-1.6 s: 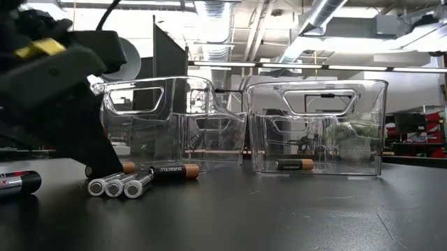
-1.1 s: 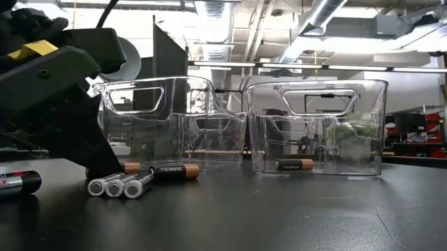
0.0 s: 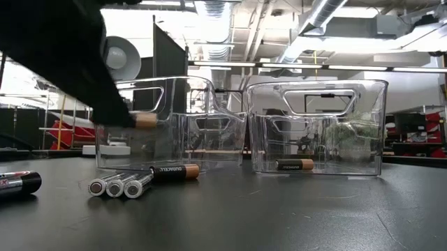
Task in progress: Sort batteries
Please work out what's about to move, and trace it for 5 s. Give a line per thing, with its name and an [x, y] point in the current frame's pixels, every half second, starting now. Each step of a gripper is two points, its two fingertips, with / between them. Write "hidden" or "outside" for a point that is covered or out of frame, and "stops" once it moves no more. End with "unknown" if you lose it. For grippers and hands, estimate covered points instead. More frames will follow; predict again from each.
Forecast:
black and copper Duracell battery: [131, 120] [212, 81] [269, 65] [276, 95] [295, 165] stops
black and copper Duracell battery: [294, 165] [294, 165] [294, 165] [297, 165] [309, 166] stops
clear plastic bin: [170, 125] [170, 125] [170, 125] [170, 125] [170, 125] [170, 125] [170, 125] [176, 126] [179, 127] [181, 128] [183, 128]
left gripper: [128, 125]/[126, 121] [210, 86]/[208, 83] [268, 69]/[264, 67] [270, 82]/[264, 80] [249, 72]/[240, 72] [161, 53]/[156, 53] [141, 72]/[138, 72] [172, 81]/[169, 80] [187, 64]/[184, 63] [195, 42]/[192, 40] [197, 46]/[194, 43]

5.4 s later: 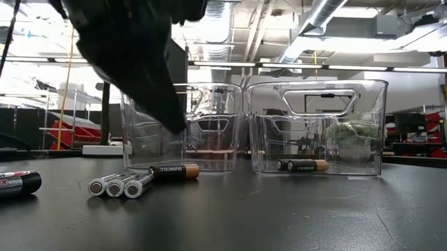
black and copper Duracell battery: [175, 172] [175, 172] [175, 172] [184, 173] [189, 173] [196, 174] [209, 173] hidden hidden hidden hidden
left gripper: [179, 132]/[176, 128] [167, 149]/[164, 143] [168, 151]/[165, 146] [172, 178]/[169, 169] [174, 185]/[173, 175] [179, 184]/[178, 177] [190, 183]/[189, 177] [214, 134]/[211, 130] [240, 73]/[236, 71] [266, 12]/[260, 12] outside

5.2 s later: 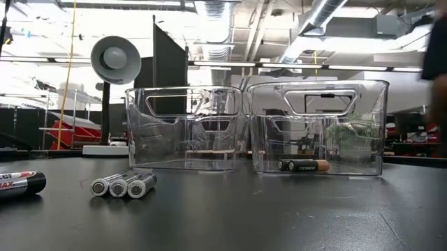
black and copper Duracell battery: hidden hidden [261, 10] [270, 66] [274, 74] [273, 120] [273, 165] stops
left gripper: outside outside [250, 18]/[249, 13] [260, 73]/[258, 68] [264, 79]/[263, 71] outside outside outside [145, 45]/[141, 33] [139, 32]/[136, 26] [166, 24]/[163, 20]
right gripper: outside outside outside outside outside outside outside outside outside [331, 27]/[328, 22] [310, 25]/[309, 15]

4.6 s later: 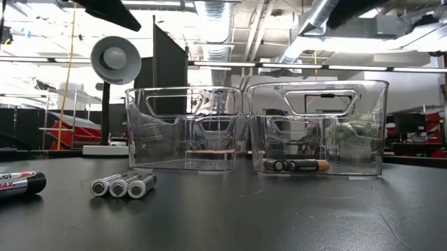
left gripper: [138, 29]/[135, 25] [173, 23]/[170, 19] [185, 40]/[182, 37] [178, 43]/[176, 39] [172, 32]/[169, 28] [125, 48]/[100, 38] [39, 79]/[6, 64] [13, 104]/[0, 93] [44, 98]/[0, 99] [75, 91]/[0, 105] [87, 126]/[7, 157]
right gripper: [331, 27]/[328, 22] [305, 24]/[304, 13] [280, 6]/[277, 1] [259, 11]/[256, 4] [264, 32]/[262, 19] [320, 37]/[315, 31] [306, 35]/[301, 29] [260, 25]/[256, 18] [241, 20]/[237, 13] [221, 15]/[218, 8] [223, 20]/[219, 13]

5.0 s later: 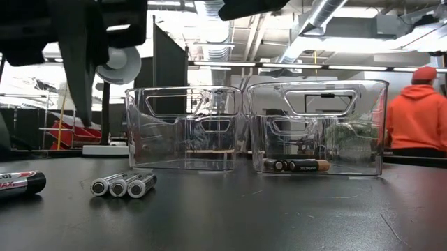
silver and black Energizer battery: [12, 185] [12, 185] [42, 191] [1, 188] [78, 158] hidden hidden [182, 55] [183, 92] [187, 125] [190, 138]
left gripper: [87, 126]/[7, 157] [66, 148]/[0, 174] [61, 174]/[0, 195] [24, 190]/[0, 194] [93, 152]/[64, 155] outside outside [175, 66]/[184, 54] [179, 100]/[186, 92] [185, 115]/[190, 109] [191, 102]/[195, 97]
right gripper: [223, 20]/[219, 13] [225, 22]/[221, 15] [225, 22]/[221, 15] [225, 22]/[221, 15] [225, 22]/[221, 15] [227, 26]/[223, 19] [228, 27]/[224, 20] [228, 27]/[223, 20] [228, 28]/[224, 21] stops

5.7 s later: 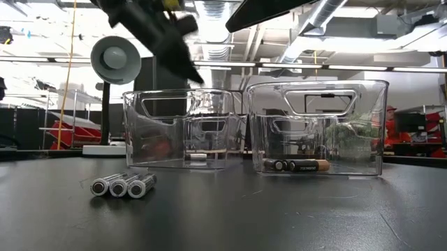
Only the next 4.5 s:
left gripper: [200, 83]/[203, 81] [108, 47]/[84, 36] [23, 73]/[6, 58] outside outside outside outside outside outside outside

